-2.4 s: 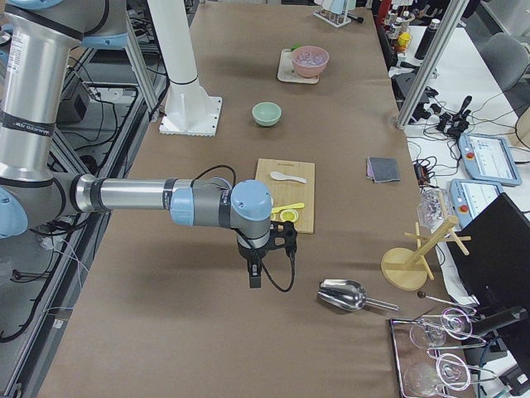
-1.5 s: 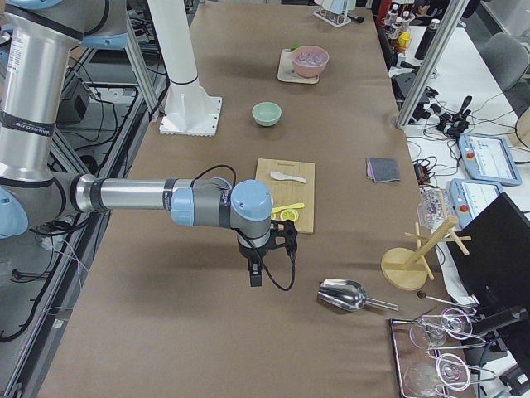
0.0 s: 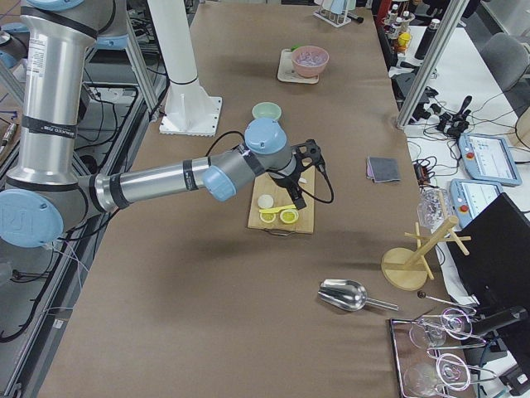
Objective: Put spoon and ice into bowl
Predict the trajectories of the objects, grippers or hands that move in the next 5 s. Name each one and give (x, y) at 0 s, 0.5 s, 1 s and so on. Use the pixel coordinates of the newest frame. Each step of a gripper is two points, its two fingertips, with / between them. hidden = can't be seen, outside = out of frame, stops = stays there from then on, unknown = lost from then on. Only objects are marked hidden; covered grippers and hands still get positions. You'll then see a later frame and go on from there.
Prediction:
clear ice cube: (301, 59) (301, 59) (301, 59) (301, 59) (301, 59) (301, 59) (301, 59) (301, 59) (303, 58) (305, 57) (296, 68)
robot's left gripper: outside (317, 2)/(307, 9) (317, 25)/(306, 34) (311, 43)/(301, 50) (308, 49)/(299, 55) (307, 53)/(298, 58) (306, 54)/(298, 59) (303, 57)/(297, 60) (303, 57)/(299, 59) (306, 54)/(303, 56) (302, 62)/(300, 63)
robot's right gripper: (291, 180)/(301, 205) (293, 155)/(299, 177) (292, 147)/(297, 168) (290, 147)/(294, 166) (290, 147)/(294, 167) (290, 148)/(294, 167) (290, 148)/(294, 167) (290, 148)/(294, 167) (290, 148)/(294, 167) stops

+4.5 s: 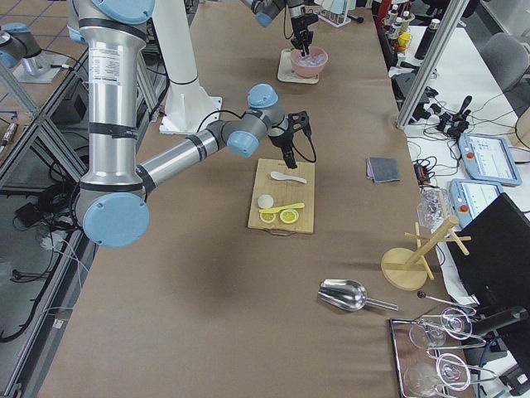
clear ice cube: (306, 56) (297, 68) (287, 77) (277, 85) (267, 94) hidden hidden hidden hidden hidden hidden
robot's left gripper: (306, 55)/(303, 56) (303, 61)/(301, 62) (280, 87)/(279, 87) (266, 100)/(264, 100) (266, 105)/(265, 105) (267, 104)/(266, 104) (276, 88)/(271, 87) (298, 52)/(294, 52) (307, 19)/(303, 22) (308, 13)/(304, 17) (308, 13)/(304, 17)
robot's right gripper: (290, 148)/(294, 167) (290, 152)/(294, 170) (292, 161)/(293, 179) (296, 162)/(296, 180) (297, 162)/(298, 180) (298, 162)/(298, 180) (303, 163)/(302, 181) (303, 166)/(300, 184) (299, 169)/(296, 184) (295, 173)/(293, 185) (295, 177)/(293, 184)

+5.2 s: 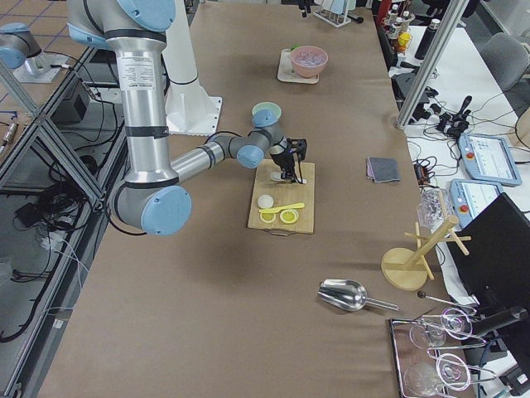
white spoon: (287, 177) (286, 164) (285, 151) (285, 138) (280, 131) (276, 124) (271, 117) (270, 116) (270, 117) (270, 117) hidden
robot's left gripper: (308, 13)/(304, 17) (308, 13)/(304, 17) (307, 13)/(303, 17) (306, 12)/(303, 16) outside/(301, 6) outside/(300, 5) outside/(299, 5) outside/(299, 5) outside/(296, 3) outside/(292, 0) outside/(288, 1)
robot's right gripper: (294, 178)/(293, 182) (293, 178)/(293, 181) (294, 166)/(293, 169) (292, 141)/(291, 143) (279, 122)/(277, 124) (278, 115)/(276, 117) (279, 114)/(276, 117) (284, 104)/(275, 114) (296, 102)/(288, 114) (307, 113)/(304, 126) (310, 158)/(316, 175)

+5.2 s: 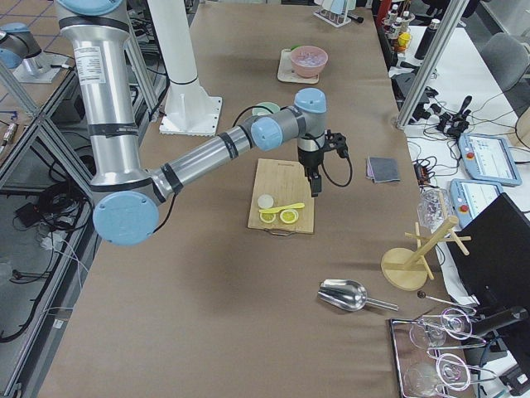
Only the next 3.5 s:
robot's right gripper: (308, 176)/(314, 195) (289, 230)/(296, 255) (272, 263)/(277, 291) (269, 252)/(273, 280) (269, 247)/(273, 275) stops

